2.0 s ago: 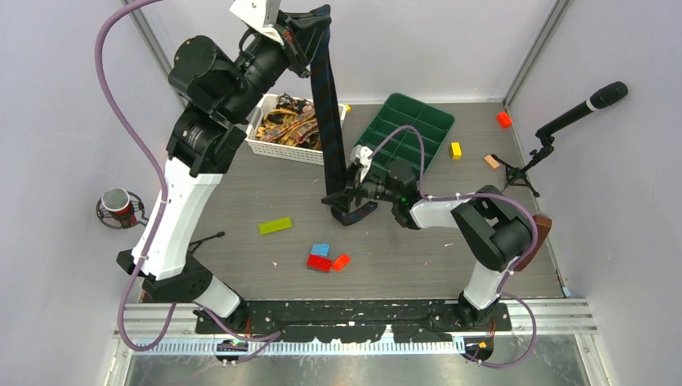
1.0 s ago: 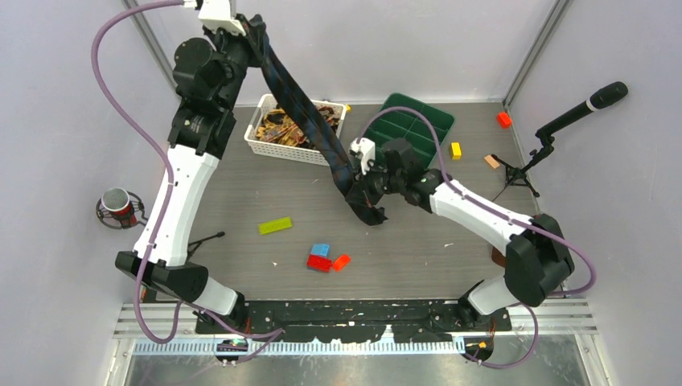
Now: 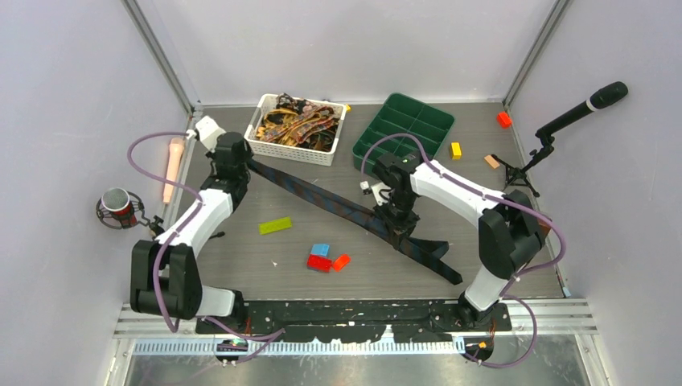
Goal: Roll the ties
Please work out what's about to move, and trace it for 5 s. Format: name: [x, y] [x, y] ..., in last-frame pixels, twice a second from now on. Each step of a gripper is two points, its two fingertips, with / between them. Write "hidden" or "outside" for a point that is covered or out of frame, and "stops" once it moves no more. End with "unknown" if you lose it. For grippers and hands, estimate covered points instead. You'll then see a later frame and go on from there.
robot's left gripper: [233, 148]/[236, 146] [235, 166]/[246, 154] [247, 169]/[260, 153] [245, 167]/[260, 147] [241, 158]/[255, 139] [250, 156]/[261, 140] [244, 169]/[259, 148] [246, 175]/[262, 156] [249, 176]/[264, 158] [254, 177]/[269, 159] [253, 178]/[269, 160]
robot's right gripper: [397, 247]/[398, 247] [399, 247]/[400, 246] [399, 246]/[402, 243] [393, 247]/[409, 237] [386, 233]/[406, 221] [377, 207]/[400, 198] [376, 197]/[407, 192] [381, 210]/[403, 211] [409, 227]/[412, 228] [412, 235]/[413, 236] [412, 237]/[412, 237]

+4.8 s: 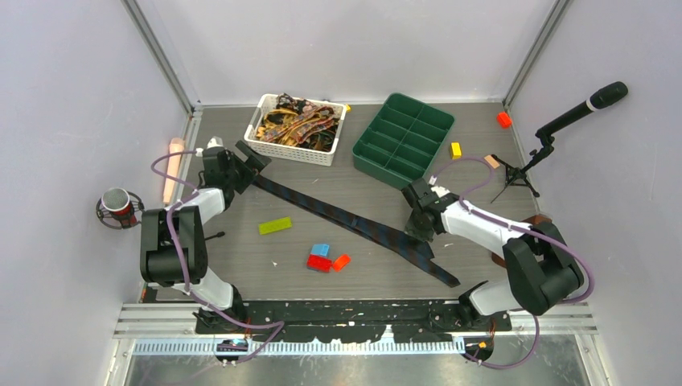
dark blue striped tie: [360, 225] [360, 225] [360, 225] [360, 225] [360, 225] [360, 225] [360, 225] [360, 224] [358, 223] [353, 219] [345, 212]
robot's left gripper: [254, 177]/[269, 159] [253, 178]/[268, 161] [254, 181]/[270, 165] [249, 183]/[265, 168] [252, 178]/[265, 166] [249, 176]/[264, 163] [254, 173]/[266, 163] [260, 177]/[271, 166] [269, 177]/[276, 170] [272, 176]/[272, 176] [253, 158]/[253, 157]

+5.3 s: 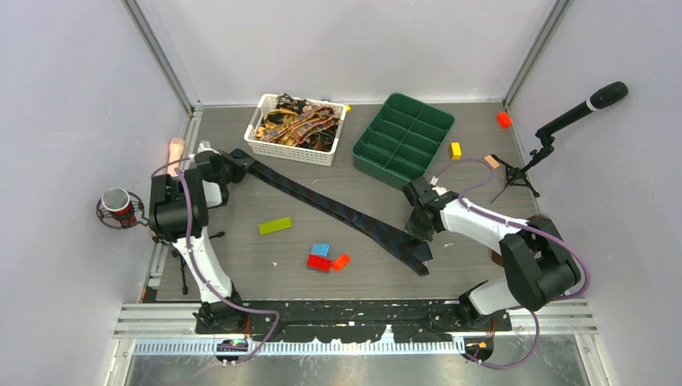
dark blue striped tie: [339, 210] [334, 206] stops
robot's left gripper: [252, 160]/[252, 159] [244, 151]/[244, 150] [234, 143]/[234, 142] [233, 148]/[233, 147] [229, 150]/[230, 148] [224, 154]/[228, 145] [221, 163]/[231, 142] [228, 171]/[236, 148] [224, 176]/[234, 151] [218, 179]/[229, 153] [219, 179]/[230, 153]
robot's right gripper: [412, 237]/[412, 237] [412, 237]/[412, 237] [412, 237]/[412, 237] [412, 237]/[412, 237] [412, 237]/[412, 237] [412, 237]/[412, 237] [412, 235]/[415, 236] [407, 214]/[421, 220] [375, 211]/[388, 216] [354, 218]/[363, 221] [353, 219]/[363, 222]

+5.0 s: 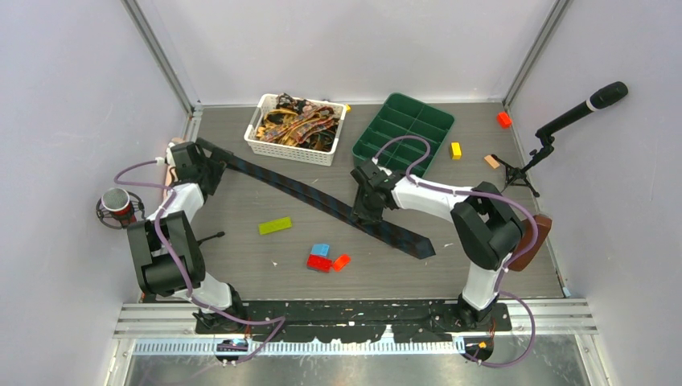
dark blue striped tie: [331, 206] [331, 206] [356, 211] [383, 217] [406, 223] [408, 226] stops
robot's left gripper: [219, 179]/[230, 153] [219, 179]/[231, 153] [220, 177]/[232, 152] [222, 173]/[233, 149] [222, 174]/[233, 149] [222, 174]/[233, 149] [224, 173]/[236, 149] [248, 170]/[262, 148] [275, 169]/[294, 151] [278, 170]/[298, 152] [279, 170]/[299, 153]
robot's right gripper: [353, 219]/[363, 222] [356, 218]/[358, 219] [375, 220]/[375, 220] [423, 232]/[423, 232] [448, 240]/[448, 240] [449, 246]/[457, 250] [448, 228]/[469, 240] [485, 181]/[513, 204] [537, 201]/[558, 230] [529, 207]/[547, 235] [535, 215]/[548, 236]

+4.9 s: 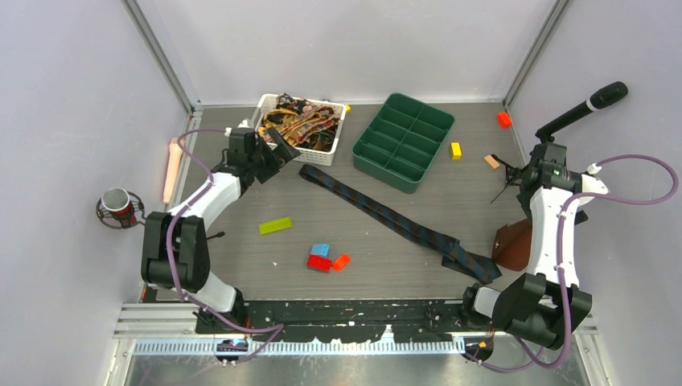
brown wooden metronome: [521, 243] [519, 236] [516, 229] [514, 221] [511, 214] [509, 207] [506, 199] [504, 192] [501, 185] [499, 178] [497, 170]
robot's right gripper: [534, 213]/[548, 237] [538, 214]/[549, 235] [528, 200]/[539, 220] [526, 176]/[536, 194] [490, 169]/[505, 183] [469, 158]/[485, 168] [459, 148]/[476, 156] [467, 134]/[483, 140] [487, 136]/[503, 143] [478, 135]/[506, 149] [467, 138]/[495, 160]

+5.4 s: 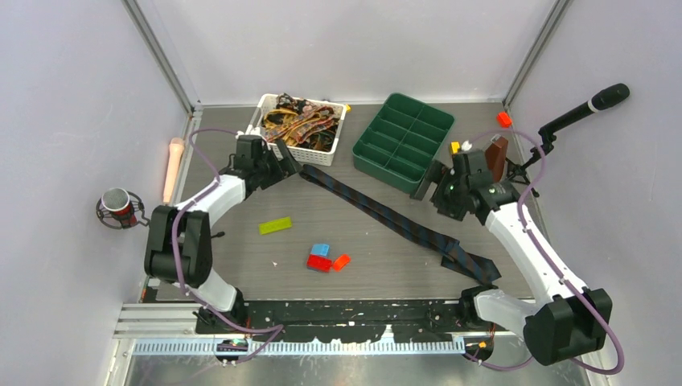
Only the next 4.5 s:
robot's left gripper: [281, 179]/[302, 168] [292, 176]/[312, 170] [295, 168]/[311, 165] [299, 169]/[315, 166] [304, 169]/[314, 167] [308, 172]/[309, 172] [296, 173]/[297, 172] [292, 179]/[294, 179] [306, 184]/[308, 184] [305, 187]/[307, 187]
robot's right gripper: [413, 195]/[439, 210] [411, 208]/[437, 222] [410, 208]/[436, 221] [410, 207]/[435, 220] [409, 208]/[434, 221] [408, 209]/[433, 222] [402, 216]/[425, 226] [391, 224]/[407, 230] [405, 218]/[420, 222] [408, 216]/[422, 220]

